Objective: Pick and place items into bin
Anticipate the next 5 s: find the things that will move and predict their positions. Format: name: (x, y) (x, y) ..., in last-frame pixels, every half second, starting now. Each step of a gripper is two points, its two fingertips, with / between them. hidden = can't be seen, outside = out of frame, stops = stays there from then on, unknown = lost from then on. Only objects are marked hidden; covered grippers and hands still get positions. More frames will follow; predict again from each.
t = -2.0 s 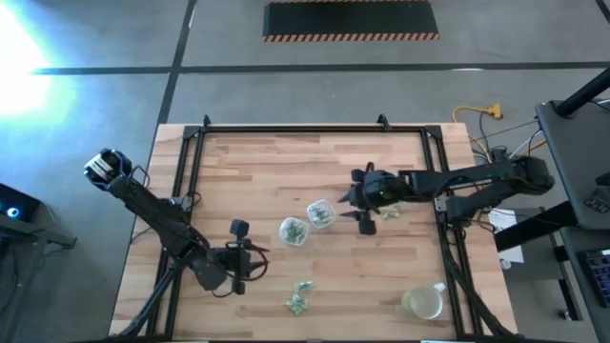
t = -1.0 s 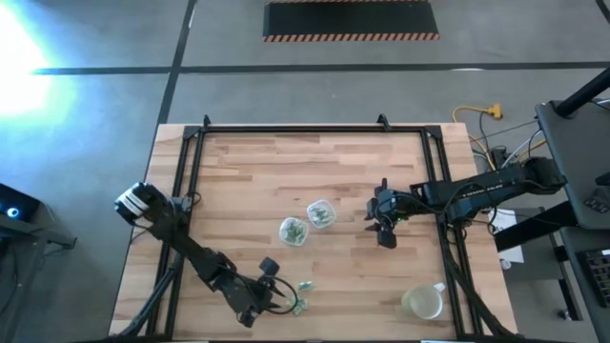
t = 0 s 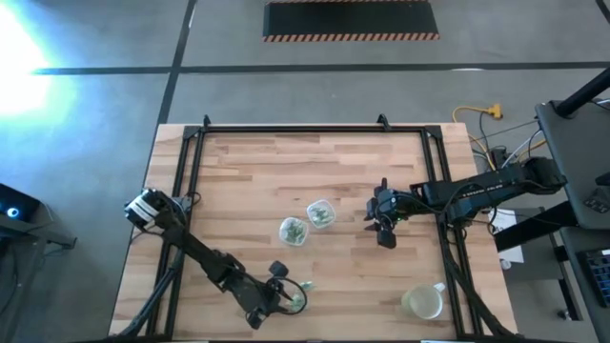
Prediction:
green wrapped candy: (295, 304) (295, 304) (295, 303) (297, 299) (297, 263) (296, 246) (295, 234) (293, 228) stops
robot's left gripper: (292, 301)/(288, 309) (293, 300)/(289, 308) (290, 301)/(287, 307) (290, 301)/(290, 301) (294, 262)/(294, 262) (294, 240)/(294, 240) (292, 235)/(292, 235) (290, 233)/(290, 233) (286, 227)/(287, 232) (287, 246)/(287, 253) (286, 259)/(286, 266)
robot's right gripper: (365, 229)/(365, 222) (365, 229)/(365, 222) (365, 228)/(364, 222) (365, 228)/(364, 222) (364, 227)/(364, 222) (363, 227)/(363, 223) (363, 227)/(363, 223) (363, 225)/(363, 221) (362, 225)/(362, 221) (374, 222)/(375, 218) (385, 223)/(386, 218)

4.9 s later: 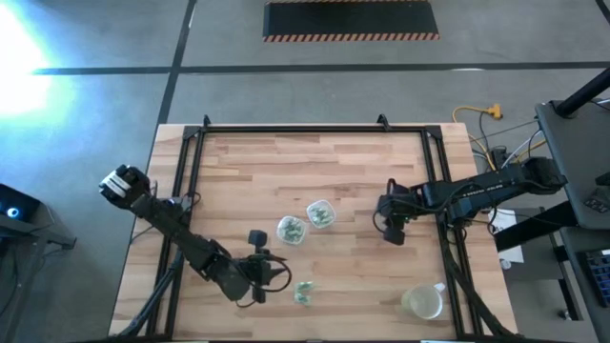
robot's right gripper: (384, 223)/(385, 218) (387, 218)/(388, 214) (384, 219)/(387, 212) (385, 219)/(387, 212) (386, 217)/(388, 211) (387, 215)/(387, 213) (374, 213)/(374, 213) (349, 205)/(349, 205) (331, 209)/(331, 209) (319, 215)/(319, 215) (319, 214)/(319, 214)

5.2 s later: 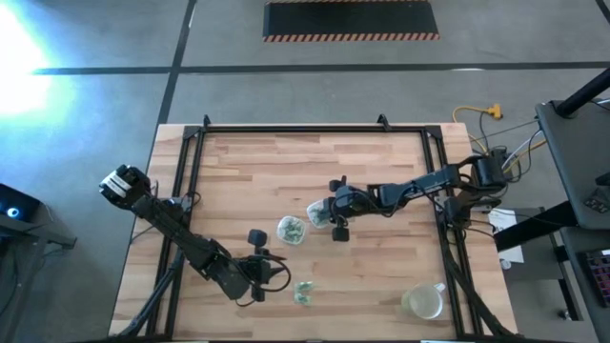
green wrapped candy: (304, 286) (304, 286) (304, 286) (304, 286) (304, 286) (304, 286) (304, 286) (304, 285) (303, 282) (301, 258) (292, 232)
robot's left gripper: (285, 259)/(285, 266) (285, 259)/(285, 266) (286, 267)/(286, 273) (293, 285)/(291, 292) (297, 280)/(296, 286) (296, 277)/(295, 290) (298, 278)/(296, 291) (298, 281)/(297, 287) (298, 282)/(298, 282) (297, 258)/(297, 258) (286, 230)/(286, 231)
robot's right gripper: (319, 215)/(319, 214) (320, 224)/(319, 216) (340, 238)/(338, 229) (358, 250)/(356, 243) (369, 237)/(369, 231) stops

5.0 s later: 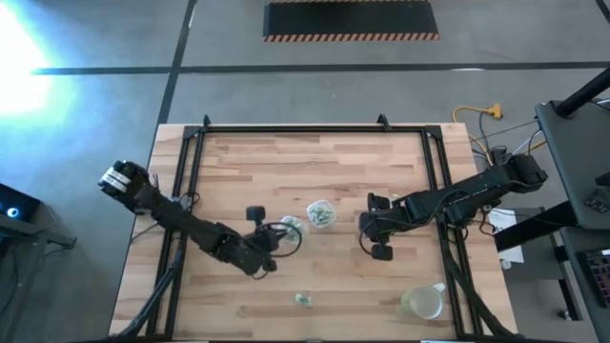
green wrapped candy: (396, 200) (396, 200) (396, 200) hidden hidden hidden hidden hidden hidden hidden (349, 207)
robot's left gripper: (286, 230)/(286, 231) (287, 227)/(287, 227) (282, 225)/(282, 228) (283, 225)/(285, 235) (285, 229)/(287, 240) stops
robot's right gripper: (367, 236)/(366, 232) (366, 236)/(366, 233) (366, 236)/(366, 233) (373, 220)/(374, 217) (389, 211)/(391, 209) (396, 209)/(399, 204) (398, 208)/(402, 201) (396, 205)/(399, 201) (399, 203)/(399, 203) (381, 201)/(381, 201) (352, 211)/(352, 211)

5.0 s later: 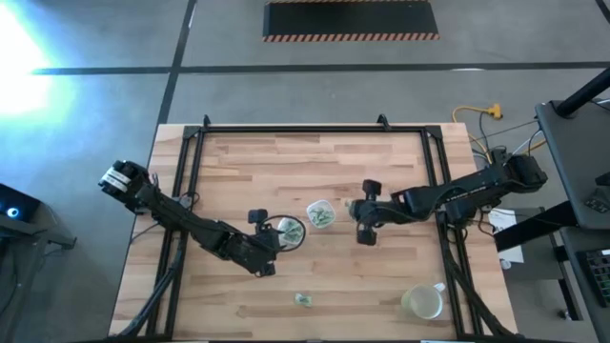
green wrapped candy: (349, 207) (331, 218) (324, 213) stops
robot's left gripper: (284, 233)/(286, 243) (284, 233)/(286, 243) (284, 233)/(286, 243) (284, 233)/(285, 243) (284, 233)/(285, 243) (283, 258)/(282, 270) (296, 300)/(292, 310) (305, 294)/(303, 305) (303, 293)/(301, 304) (301, 295)/(300, 300) (301, 295)/(301, 296)
robot's right gripper: (352, 211)/(352, 211) (333, 221)/(333, 221) (327, 216)/(327, 216) (328, 215)/(328, 215) (327, 217)/(327, 212) (330, 229)/(329, 222) (342, 243)/(341, 237) stops

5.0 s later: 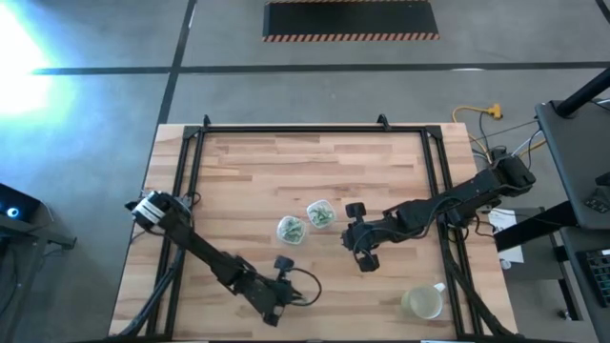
green wrapped candy: (299, 297) (291, 244) (289, 225) stops
robot's left gripper: (301, 295)/(301, 296) (289, 242)/(289, 242) (284, 223)/(284, 223) (285, 224)/(285, 224) (289, 220)/(290, 227) (290, 210)/(291, 220) (271, 175)/(275, 186) (248, 155)/(253, 166) (245, 154)/(250, 165) (240, 165)/(244, 175) (232, 172)/(235, 182)
robot's right gripper: (344, 243)/(343, 239) (344, 243)/(343, 239) (344, 242)/(344, 239) (344, 243)/(343, 239) (343, 243)/(342, 239) (344, 212)/(344, 209) (361, 198)/(361, 195) (400, 168)/(401, 164) (386, 177)/(386, 173) (390, 181)/(390, 178) (389, 193)/(389, 190)

